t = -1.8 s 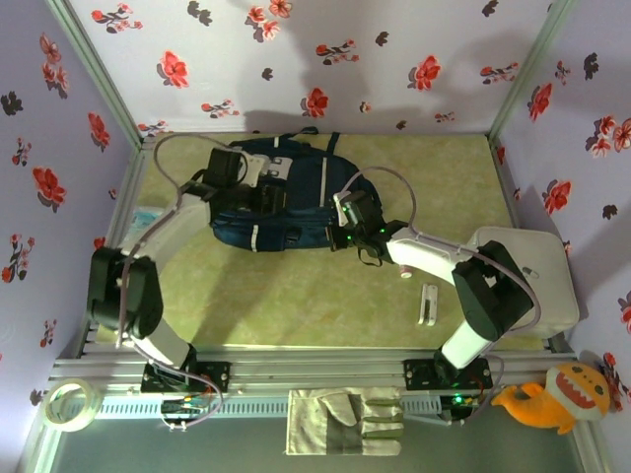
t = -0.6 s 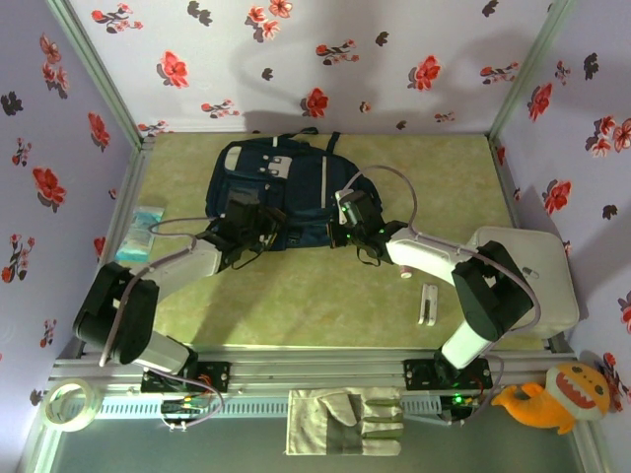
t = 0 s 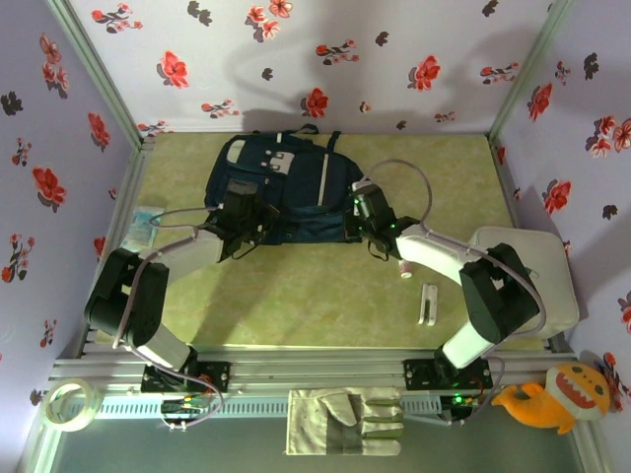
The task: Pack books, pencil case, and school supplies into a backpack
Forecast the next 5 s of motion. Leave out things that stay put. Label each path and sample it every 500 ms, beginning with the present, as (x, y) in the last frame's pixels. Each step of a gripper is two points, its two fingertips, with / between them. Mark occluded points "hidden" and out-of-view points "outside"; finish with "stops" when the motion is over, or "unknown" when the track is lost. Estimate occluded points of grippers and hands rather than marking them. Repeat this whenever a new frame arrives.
navy blue backpack: (288, 188) (294, 186) (299, 186) (303, 186) (303, 186) (302, 186) (298, 186) (292, 186) (286, 185) stops
robot's left gripper: (273, 213)/(273, 213) (275, 204)/(275, 204) (262, 191)/(268, 187) (254, 217)/(262, 206) (275, 219)/(279, 211) (277, 215)/(277, 215) (269, 207)/(269, 207) (222, 201)/(233, 191) (226, 223)/(233, 206) (239, 220)/(241, 210) (241, 216)/(242, 215)
robot's right gripper: (351, 216)/(352, 216) (353, 220)/(353, 219) (320, 238)/(321, 238) (309, 235)/(310, 235) (308, 234)/(308, 234) (324, 233)/(324, 233) (344, 225)/(344, 225) (292, 222)/(292, 222) (277, 224)/(277, 224) stops

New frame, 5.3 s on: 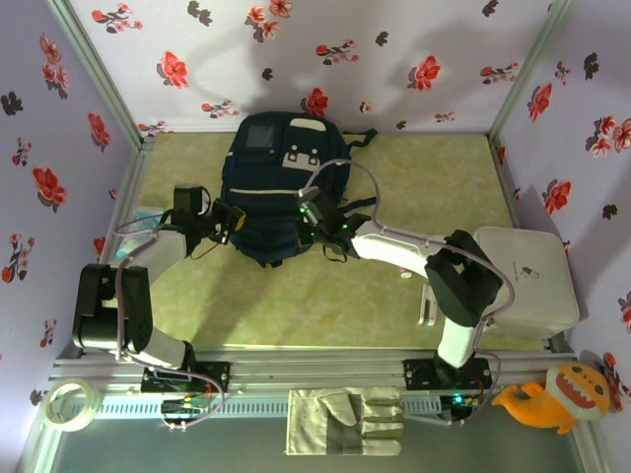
navy blue backpack: (284, 185) (282, 186) (283, 187) (283, 187) (283, 187) (283, 187) (284, 192) (285, 196) (285, 198) (293, 212) (294, 213)
robot's left gripper: (241, 216)/(242, 215) (238, 217)/(240, 212) (261, 205)/(277, 202) (272, 194)/(287, 202) (279, 197)/(290, 208) (286, 202)/(291, 208) (290, 205)/(290, 206) (290, 211)/(291, 212) (290, 215)/(291, 216) (295, 222)/(295, 223) (295, 225)/(295, 226)
robot's right gripper: (302, 224)/(302, 224) (319, 216)/(319, 216) (317, 212)/(318, 212) (317, 210)/(317, 210) (317, 210)/(317, 210) (318, 212)/(318, 212) (331, 206)/(331, 206) (336, 197)/(337, 197) (337, 189)/(337, 189) (350, 205)/(350, 205) (355, 196)/(365, 198)

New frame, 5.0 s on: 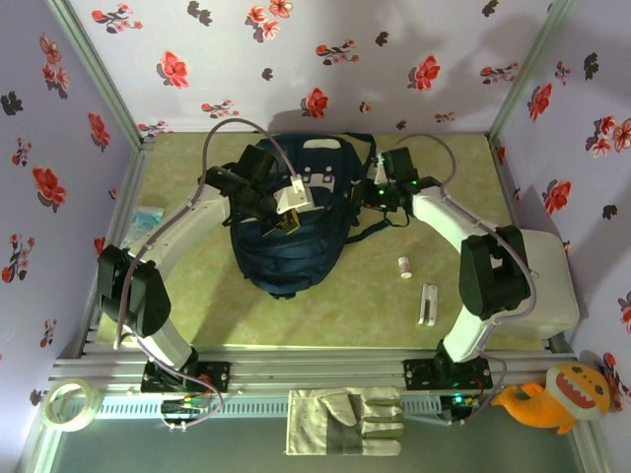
navy blue backpack: (294, 213) (293, 216) (292, 216) (291, 215) (291, 215) (290, 214) (287, 210) (284, 206) (282, 202) stops
robot's left gripper: (295, 225)/(295, 226) (293, 230)/(294, 230) (294, 231)/(294, 231) (291, 227)/(291, 228) (290, 226)/(290, 227) (289, 224)/(289, 225) (283, 222)/(284, 223) (275, 217)/(275, 218) stops
robot's right gripper: (356, 195)/(366, 198) (336, 191)/(352, 192) (314, 205)/(330, 203) (312, 213)/(327, 210) (313, 217)/(325, 213) (311, 213)/(328, 208) (308, 215)/(325, 209) (301, 214)/(317, 205) (292, 224)/(307, 212) (294, 232)/(306, 219) (300, 222)/(309, 215)

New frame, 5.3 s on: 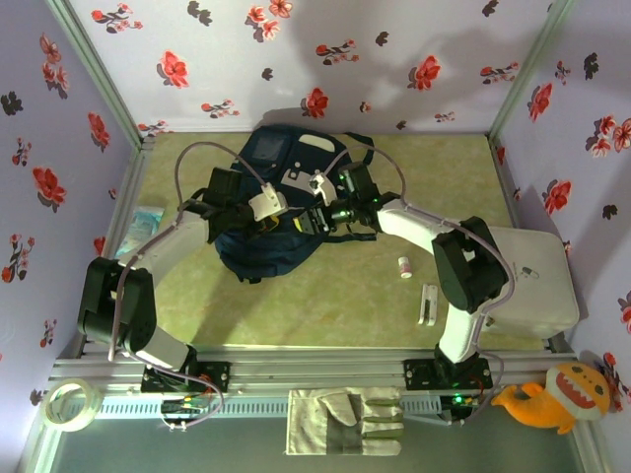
robot's left gripper: (275, 218)/(275, 219) (277, 217)/(278, 218) (284, 216)/(284, 217) (286, 214)/(286, 214) (286, 214)/(287, 215) (265, 194)/(280, 205) (277, 218)/(293, 216) (294, 231)/(302, 227) (289, 228)/(300, 221) (282, 232)/(289, 226) (283, 232)/(284, 231)
robot's right gripper: (295, 223)/(305, 216) (299, 223)/(300, 222) (303, 226)/(307, 223) (331, 194)/(344, 201) (307, 193)/(316, 202) (310, 204)/(311, 205) (308, 203)/(308, 204) (305, 201)/(305, 202) (301, 199)/(301, 199) (295, 202)/(295, 202) (297, 202)/(297, 202)

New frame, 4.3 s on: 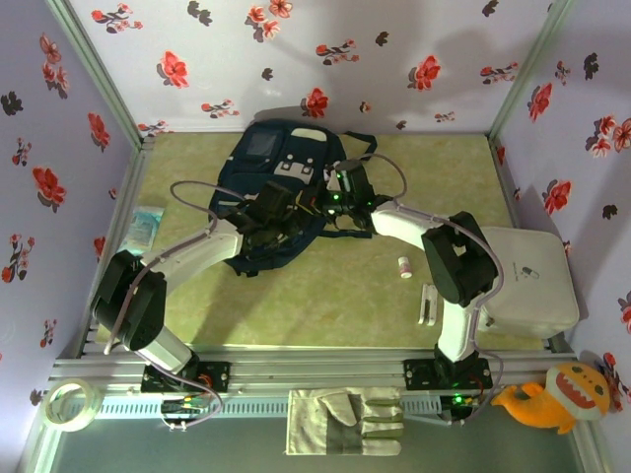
navy blue backpack: (278, 194) (281, 195) (285, 195) (288, 196) (295, 199) (296, 199) (299, 197) (304, 195) (306, 194) stops
robot's left gripper: (282, 231)/(293, 222) (283, 232)/(285, 230) (276, 232)/(277, 231) (299, 222)/(299, 222) (325, 224)/(325, 224) (322, 224)/(322, 224) (290, 228)/(290, 228) (271, 227)/(271, 227) (269, 225)/(269, 225) (259, 208)/(270, 217) (220, 191)/(255, 196)
robot's right gripper: (296, 201)/(296, 201) (295, 202)/(295, 202) (305, 201)/(305, 201) (336, 182)/(348, 191) (338, 200)/(346, 208) (337, 204)/(338, 205) (341, 199)/(342, 200) (352, 192)/(353, 193) (355, 192)/(356, 193) (363, 182)/(380, 191) (413, 251)/(440, 264)

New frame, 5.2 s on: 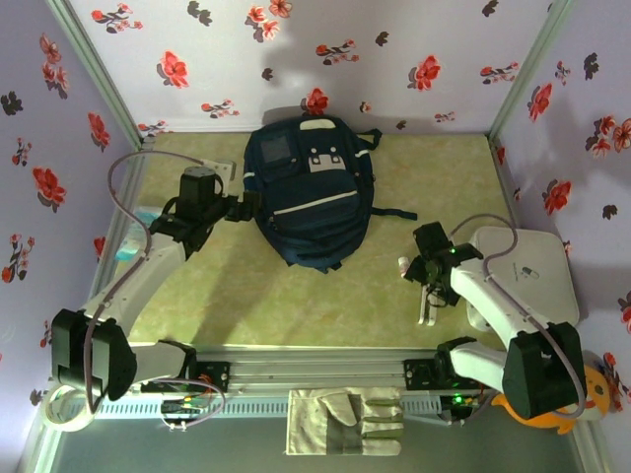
white stapler: (428, 305) (427, 305) (424, 290) (420, 275) (415, 260) (410, 250) (387, 227) (352, 192) (322, 190) (317, 195) hidden
robot's left gripper: (214, 190)/(250, 193) (214, 190)/(250, 192) (239, 189)/(273, 199) (311, 208)/(324, 229) (312, 208)/(319, 226) (312, 208)/(315, 214) (317, 201)/(318, 202) (328, 172)/(328, 172) (325, 163)/(326, 163) (327, 167)/(327, 168) (293, 182)/(318, 187)
robot's right gripper: (417, 277)/(444, 293) (413, 294)/(433, 307) (418, 293)/(429, 300) (414, 264)/(425, 271) (410, 248)/(421, 256) (406, 241)/(416, 249) (387, 220)/(396, 228) (346, 174)/(353, 184) (339, 165)/(345, 176) (350, 186)/(356, 194) (376, 203)/(388, 213)

